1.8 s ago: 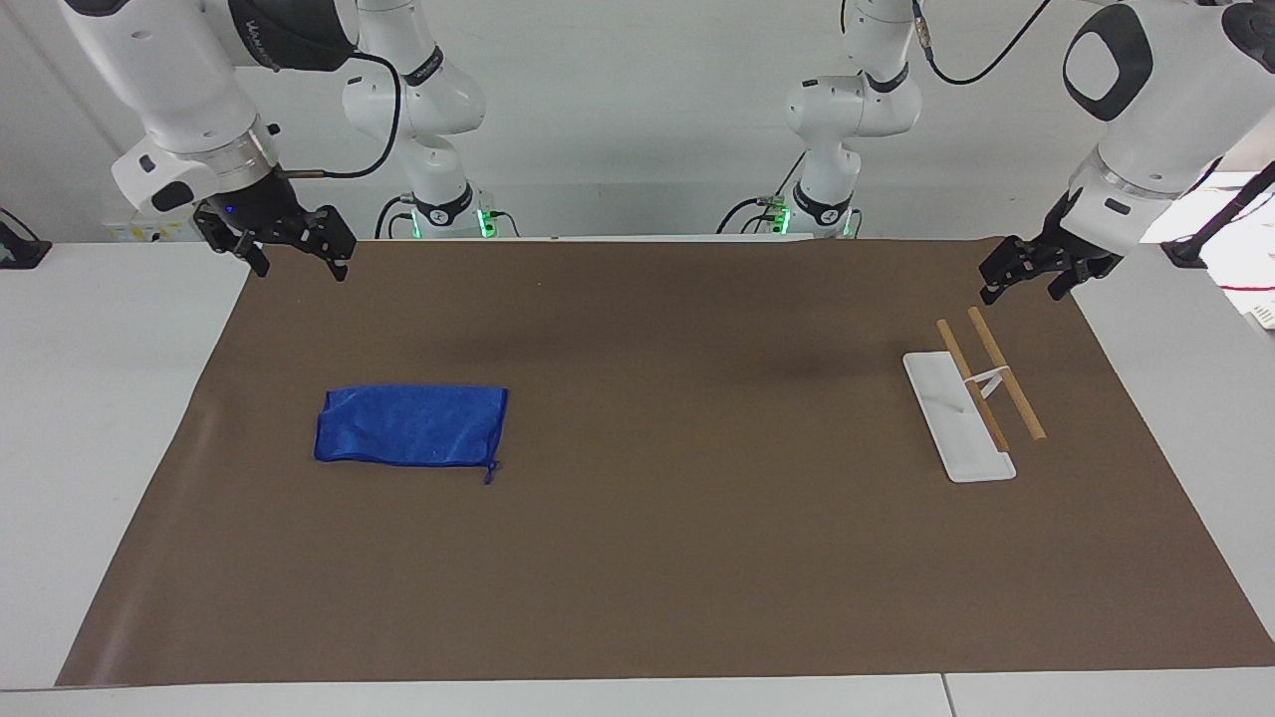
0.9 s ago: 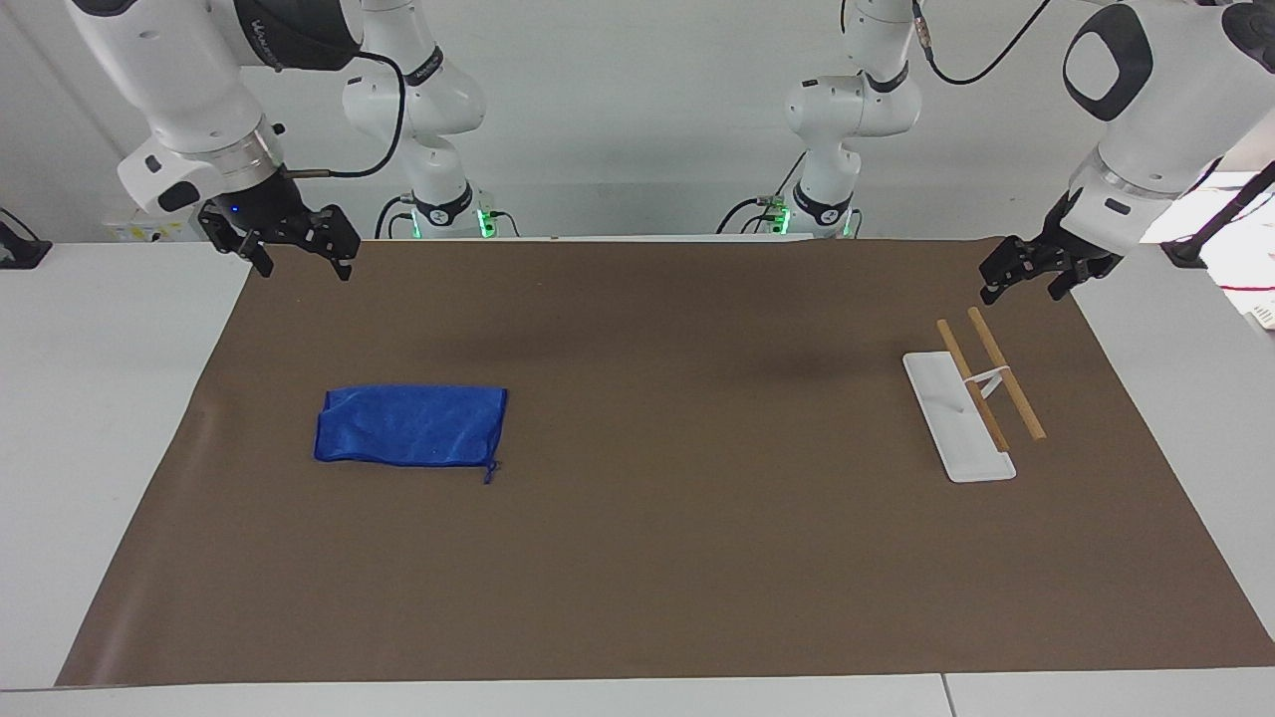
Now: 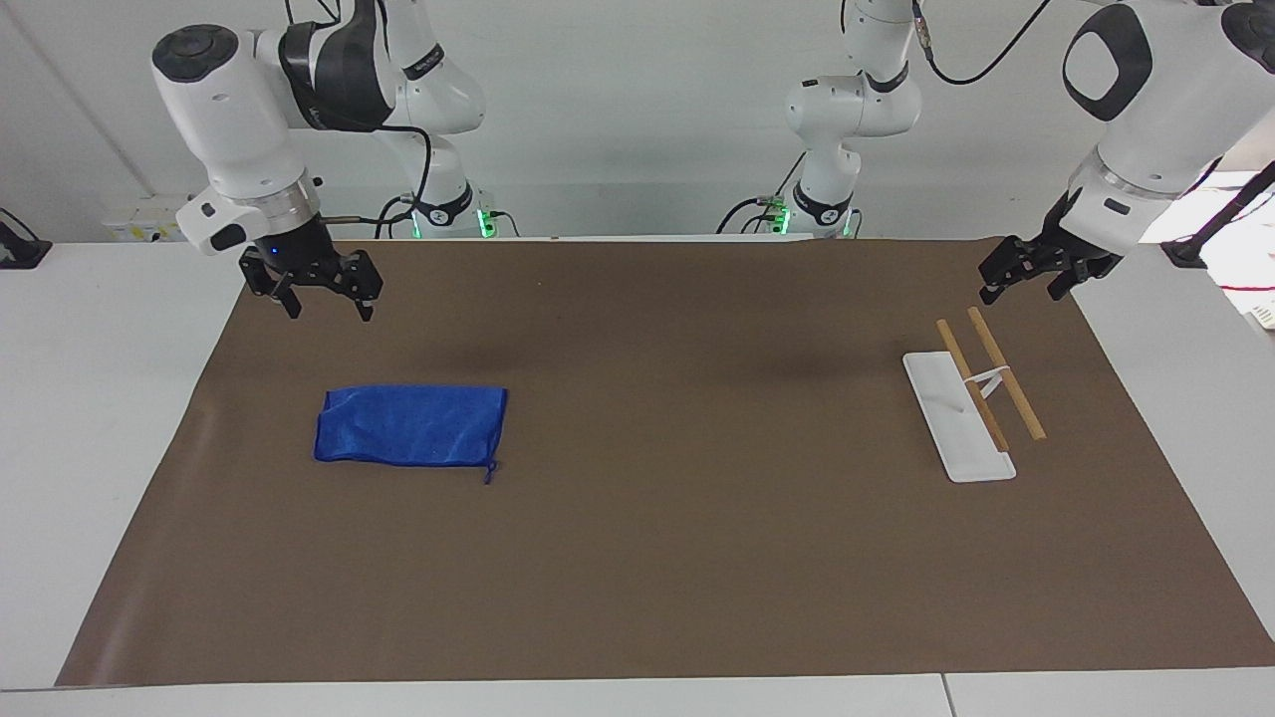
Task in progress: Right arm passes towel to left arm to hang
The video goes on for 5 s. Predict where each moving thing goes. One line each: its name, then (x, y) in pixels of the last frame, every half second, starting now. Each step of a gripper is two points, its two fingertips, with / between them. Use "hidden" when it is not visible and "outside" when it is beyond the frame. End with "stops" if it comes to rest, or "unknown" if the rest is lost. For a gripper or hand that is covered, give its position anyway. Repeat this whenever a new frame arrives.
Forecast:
robot's right gripper: (298, 314)/(365, 317) (318, 391)/(379, 387) (326, 417)/(385, 412) (343, 427)/(399, 420) (366, 432)/(386, 429) (376, 431)/(377, 431) (353, 436)/(388, 432) (352, 428)/(406, 423) (354, 433)/(404, 426) (368, 435)/(392, 432) (379, 432)/(383, 432)

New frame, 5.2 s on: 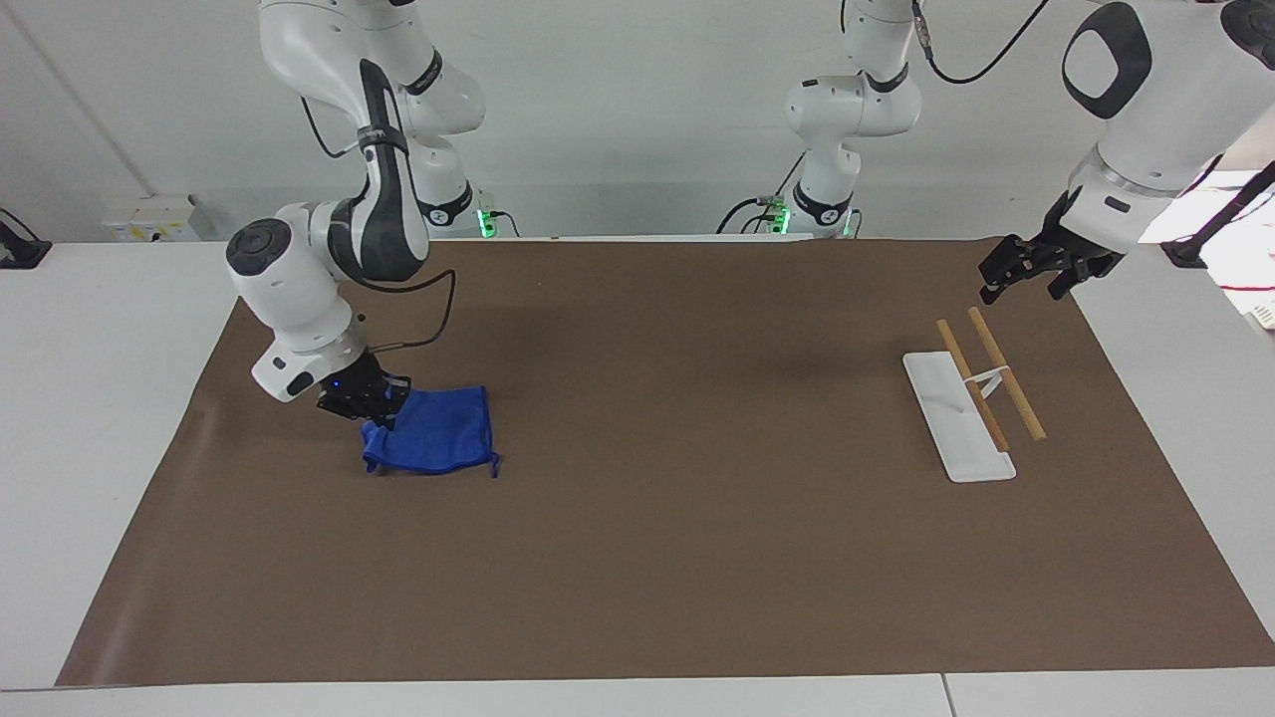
blue towel: (430, 430) (477, 417) (603, 416) (714, 399) (760, 369) (763, 368) (763, 369) (765, 373) (770, 382) (817, 424) (894, 418)
robot's left gripper: (990, 298)/(1053, 293) (990, 298)/(1053, 293) (969, 308)/(1034, 303) (888, 331)/(936, 318) (827, 376)/(835, 336) (818, 397)/(801, 347) (802, 417)/(780, 374) (792, 403)/(791, 401) (809, 400)/(809, 399) (861, 404)/(861, 403) (941, 387)/(941, 386)
robot's right gripper: (386, 427)/(390, 426) (469, 404)/(472, 404) (593, 409)/(596, 410) (693, 388)/(694, 389) (746, 357)/(747, 358) (751, 354)/(752, 355) (750, 357)/(751, 358) (747, 359)/(748, 361) (740, 363)/(743, 366) (646, 412)/(667, 417) (490, 454)/(524, 458)

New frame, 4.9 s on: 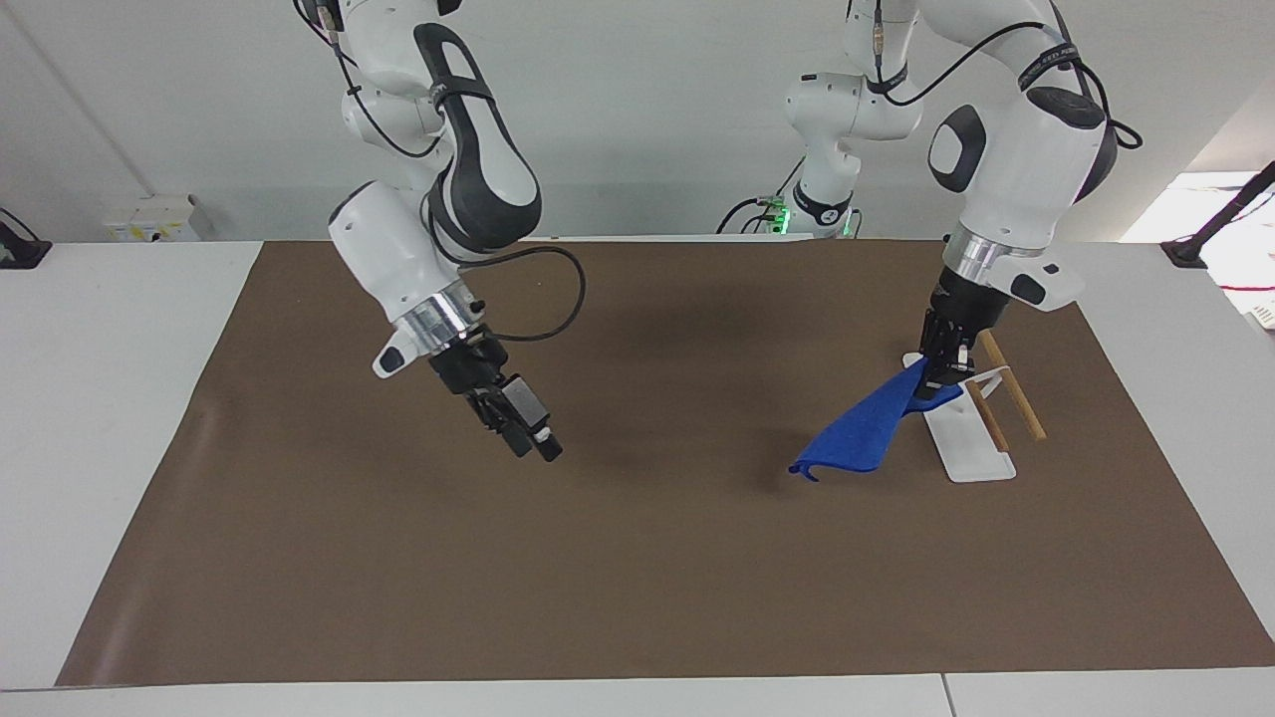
blue towel: (873, 424) (946, 403) (998, 398) (1013, 402) (1008, 401) (1002, 403) (994, 412) stops
robot's left gripper: (923, 396)/(922, 395) (987, 368)/(987, 367) (1069, 368)/(1069, 367) (1098, 368)/(1097, 368) (1073, 363)/(1072, 362) (1064, 355)/(1064, 354) (1052, 370)/(1044, 360) (1093, 385)/(1065, 351) (984, 401)/(1002, 373) (956, 350)/(1004, 331) (1017, 302)/(1072, 291)
robot's right gripper: (529, 453)/(557, 456) (386, 429)/(438, 434) (312, 357)/(378, 363) (261, 265)/(333, 274) (265, 282)/(339, 286) (257, 269)/(334, 270) stops

